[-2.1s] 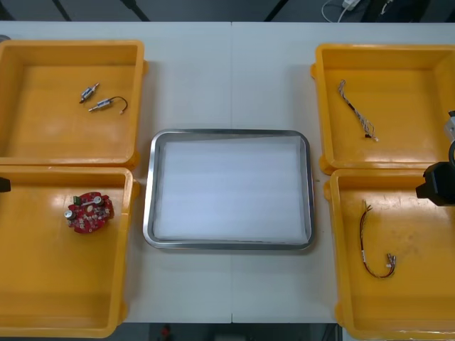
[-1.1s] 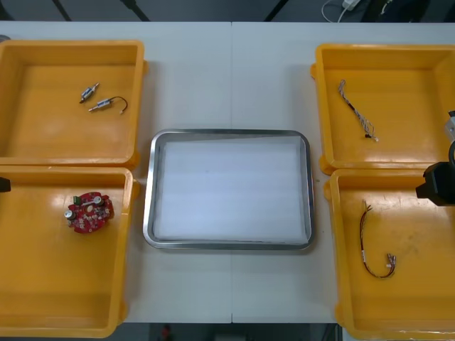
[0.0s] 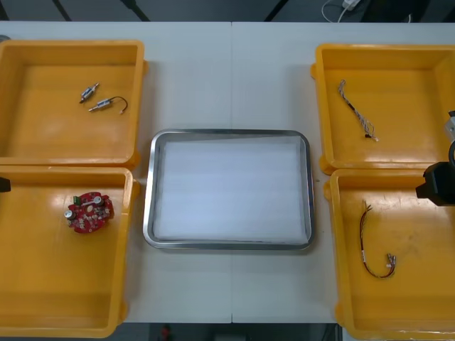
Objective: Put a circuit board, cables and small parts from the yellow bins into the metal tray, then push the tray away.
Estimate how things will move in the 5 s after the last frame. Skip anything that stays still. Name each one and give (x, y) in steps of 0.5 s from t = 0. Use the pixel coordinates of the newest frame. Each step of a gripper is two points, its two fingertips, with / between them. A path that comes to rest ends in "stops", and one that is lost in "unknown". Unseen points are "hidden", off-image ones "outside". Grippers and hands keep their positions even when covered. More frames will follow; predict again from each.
robot's left gripper: (5, 187)/outside (5, 187)/outside (5, 187)/outside (5, 187)/outside (4, 188)/outside (11, 192)/outside (31, 196)/(4, 203) (46, 199)/(20, 204) (63, 207)/(39, 211) (74, 207)/(51, 211) (77, 209)/(54, 212)
robot's right gripper: (417, 194)/(445, 194) (417, 194)/(445, 194) (417, 194)/(445, 194) (417, 194)/(445, 194) (416, 214)/(443, 214) (406, 235)/(433, 236) (381, 248)/(406, 249) (365, 257)/(389, 257) (354, 259)/(377, 259) (355, 259)/(373, 258) (363, 259)/(364, 259)

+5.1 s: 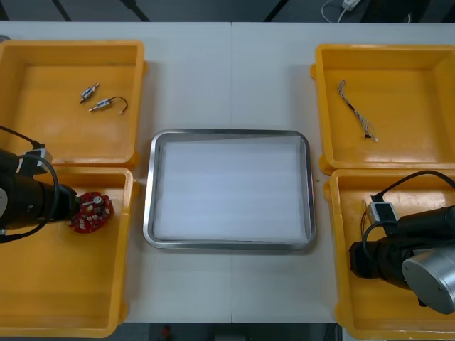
red circuit board: (90, 212) (90, 212) (88, 213) (86, 215) (80, 208) (68, 193) (47, 189) (73, 181) (105, 178) (144, 186) (170, 195)
red, black and yellow cable: (372, 249) (385, 252) (398, 229) (405, 209) (407, 198) (408, 190) stops
robot's left gripper: (77, 209)/(54, 212) (77, 212)/(54, 216) (70, 215)/(64, 216) (72, 216)/(65, 217) (65, 216)/(58, 217) (53, 194)/(45, 194) (28, 188)/(20, 188) (45, 184)/(36, 184) (87, 182)/(78, 183) (130, 186)/(122, 188) (154, 198)/(147, 200)
robot's right gripper: (363, 259)/(364, 259) (378, 262)/(380, 262) (396, 240)/(397, 240) (395, 219)/(396, 219) (404, 208)/(405, 207) (402, 200)/(403, 199) stops

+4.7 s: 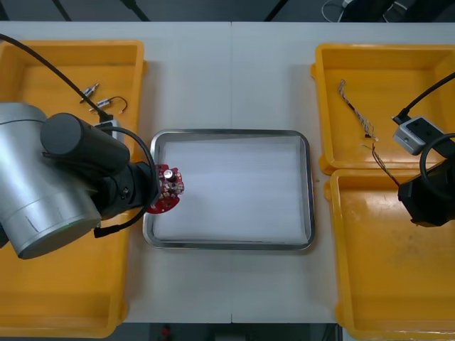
red circuit board: (159, 189) (178, 200) (185, 211) stops
red, black and yellow cable: (408, 190) (408, 190) (408, 190) (408, 190) (408, 190) (408, 190) (408, 190) (401, 190) (390, 190) (340, 193) (278, 199)
robot's left gripper: (143, 192)/(135, 194) (162, 203)/(155, 205) (170, 214)/(163, 216) (171, 211)/(164, 213) (175, 215)/(168, 217) (179, 212)/(164, 216) (184, 204)/(161, 210) (164, 177)/(138, 183) (120, 132)/(93, 140) (66, 70)/(42, 85) (18, 36)/outside
robot's right gripper: (403, 200)/(404, 199) (403, 200)/(404, 199) (403, 200)/(404, 199) (403, 200)/(404, 199) (403, 200)/(404, 199) (403, 200)/(404, 199) (403, 200)/(404, 199) (403, 200)/(404, 199) (396, 200)/(397, 199) (341, 204)/(342, 203) (283, 204)/(284, 203)

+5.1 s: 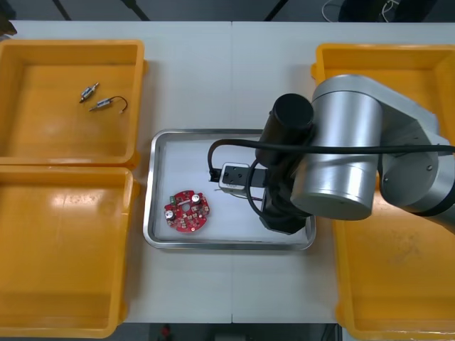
red, black and yellow cable: (265, 200) (259, 213) stops
robot's left gripper: (12, 31)/outside (3, 26)/outside (53, 26)/(32, 28) (72, 58)/(51, 56) (86, 73)/(67, 69) (98, 84)/(79, 78) (99, 89)/(81, 82) (102, 95)/(83, 89) (100, 98)/(82, 92) (96, 97)/(86, 94) (94, 97)/(88, 94)
robot's right gripper: (274, 205)/(275, 203) (266, 215)/(266, 214) (267, 222)/(267, 210) (268, 224)/(270, 200) (290, 184)/(304, 165) (335, 163)/(357, 156) (374, 149)/(399, 147) (389, 135)/(413, 132) (384, 112)/(407, 109) (371, 107)/(390, 99) (352, 108)/(370, 100)

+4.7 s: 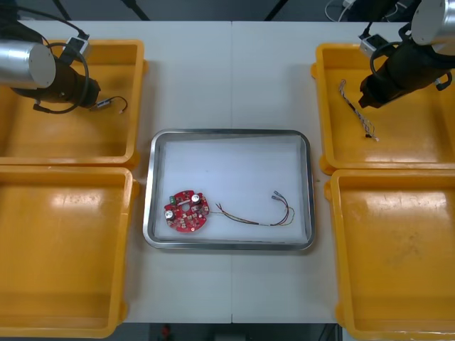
grey twisted cable: (357, 113) (357, 113) (357, 113) (358, 113) (358, 114) (368, 109) (385, 101) (395, 95) (395, 94) (395, 101) (395, 105)
robot's left gripper: (94, 96)/(88, 94) (94, 96)/(88, 94) (88, 87)/(81, 84) (73, 72)/(66, 69) (85, 73)/(76, 73) (100, 95)/(90, 97) (147, 128)/(138, 130) (164, 153)/(156, 155) (178, 158)/(171, 159) (183, 162)/(176, 163) (187, 165)/(175, 166)
robot's right gripper: (361, 106)/(379, 98) (351, 115)/(368, 107) (346, 117)/(363, 109) (346, 114)/(357, 109) (351, 111)/(352, 111) (360, 109)/(360, 108) (380, 99)/(380, 99) (397, 90)/(397, 90) (391, 98)/(391, 97) (393, 105)/(393, 105) (393, 106)/(393, 106)

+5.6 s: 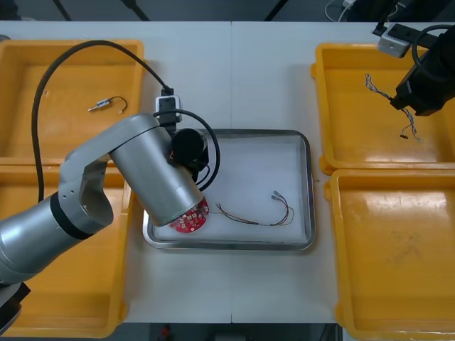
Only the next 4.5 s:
grey twisted cable: (395, 106) (395, 106) (388, 112) (354, 121) (298, 142) (273, 150) (258, 154) (256, 157) stops
robot's left gripper: (193, 151)/(171, 154) (162, 123)/(137, 128) (113, 90)/(86, 85) (94, 81)/(69, 79) (77, 89)/(53, 93) (72, 105)/(55, 120) (70, 94)/(72, 115) (86, 84)/(87, 105) (97, 92)/(102, 112) (98, 94)/(103, 114)
robot's right gripper: (393, 107)/(393, 107) (393, 108)/(393, 107) (389, 112)/(389, 111) (356, 119)/(356, 119) (302, 145)/(302, 144) (254, 153)/(254, 153) (256, 155)/(256, 154) (258, 166)/(256, 158) (259, 174)/(255, 153) (272, 155)/(277, 134)

